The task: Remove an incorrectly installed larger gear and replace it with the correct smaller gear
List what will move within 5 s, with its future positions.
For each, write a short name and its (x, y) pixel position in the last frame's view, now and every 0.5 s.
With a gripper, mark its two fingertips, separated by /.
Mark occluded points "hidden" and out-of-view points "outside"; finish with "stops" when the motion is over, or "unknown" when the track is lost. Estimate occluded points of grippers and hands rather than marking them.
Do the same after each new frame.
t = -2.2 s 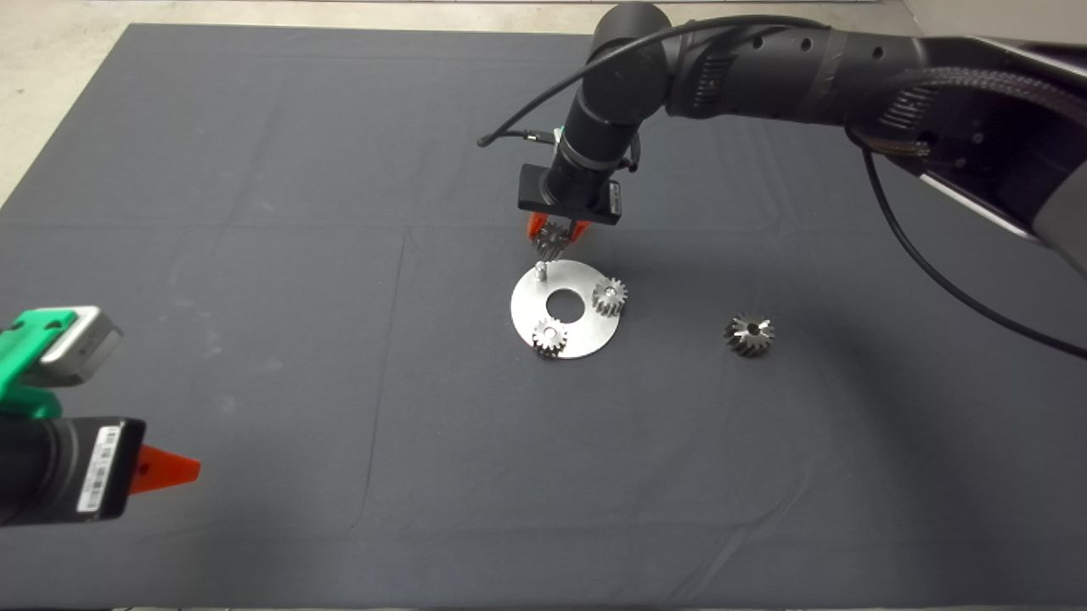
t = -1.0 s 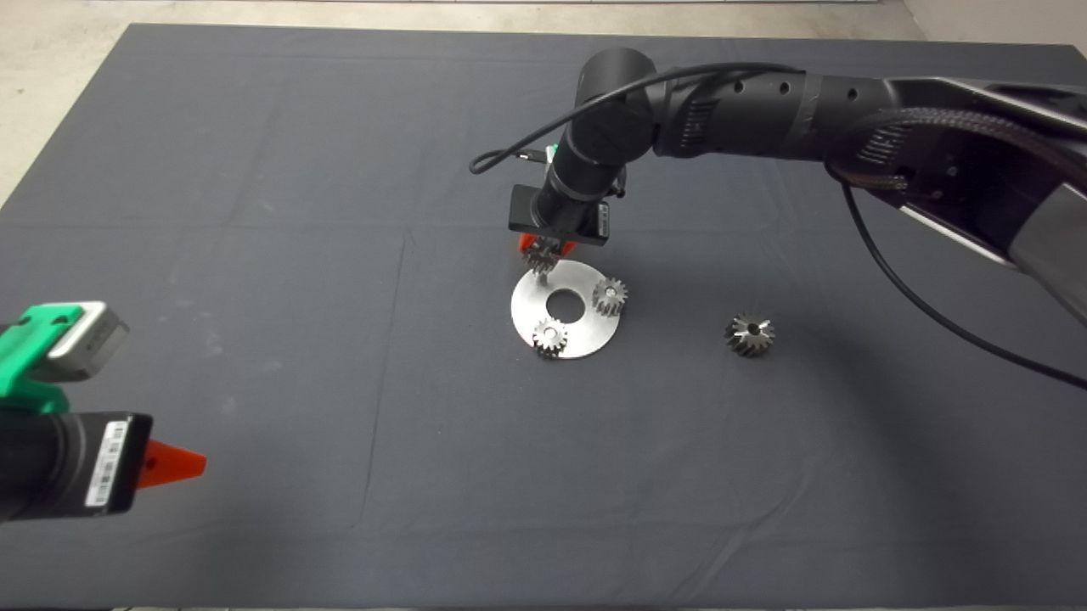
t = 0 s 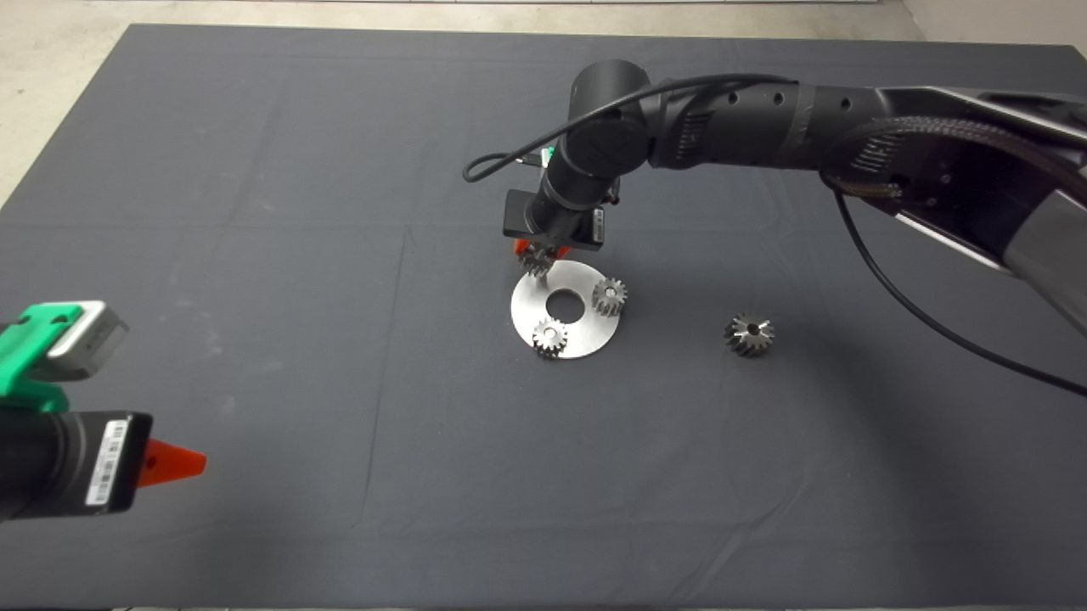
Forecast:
small steel gear: (537, 261) (547, 265) (547, 265) (547, 265) (554, 273) (561, 281) (567, 285) (569, 285) (573, 286) stops
round metal plate with two gears: (566, 309) (566, 309) (566, 309) (566, 309) (572, 317) (577, 325) (581, 330) stops
robot's right gripper: (525, 252)/(548, 256) (539, 258)/(562, 261) (540, 258)/(563, 261) (539, 260)/(562, 263) (543, 266)/(566, 269) (554, 277)/(577, 279) (560, 280)/(583, 281) (561, 280)/(584, 282) (562, 281)/(586, 282) (564, 282)/(588, 283) (569, 285)/(594, 285)

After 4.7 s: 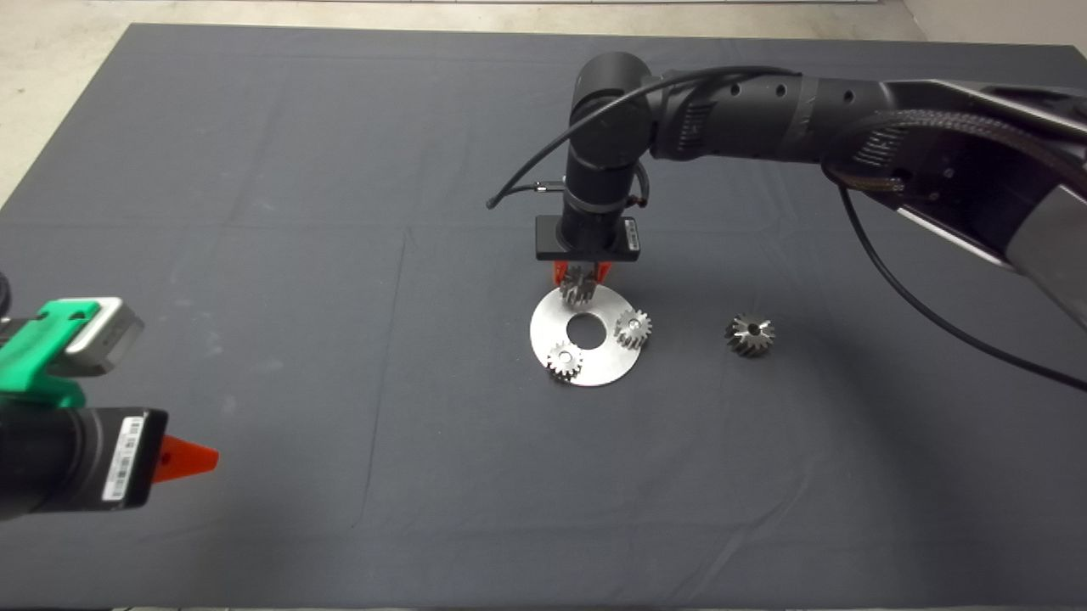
small steel gear: (577, 289) (582, 287) (585, 274) (585, 243) (586, 212) (578, 232) (570, 252) (565, 271) (566, 282) stops
robot's left gripper: (145, 462)/(218, 458) (145, 462)/(218, 458) (146, 464)/(219, 460) (150, 466)/(223, 463) (166, 467)/(236, 464) (169, 464)/(239, 461) (170, 460)/(241, 457) (171, 458)/(241, 455) (171, 457)/(241, 454) (176, 466)/(245, 463) (177, 468)/(246, 464)
robot's right gripper: (565, 283)/(590, 283) (570, 285)/(594, 285) (574, 254)/(600, 253) (573, 193)/(601, 192) (573, 212)/(600, 212) (558, 235)/(585, 236) (555, 247)/(582, 247) (549, 269)/(575, 270) (551, 271)/(577, 271) (552, 278)/(577, 278) (560, 279)/(586, 278)

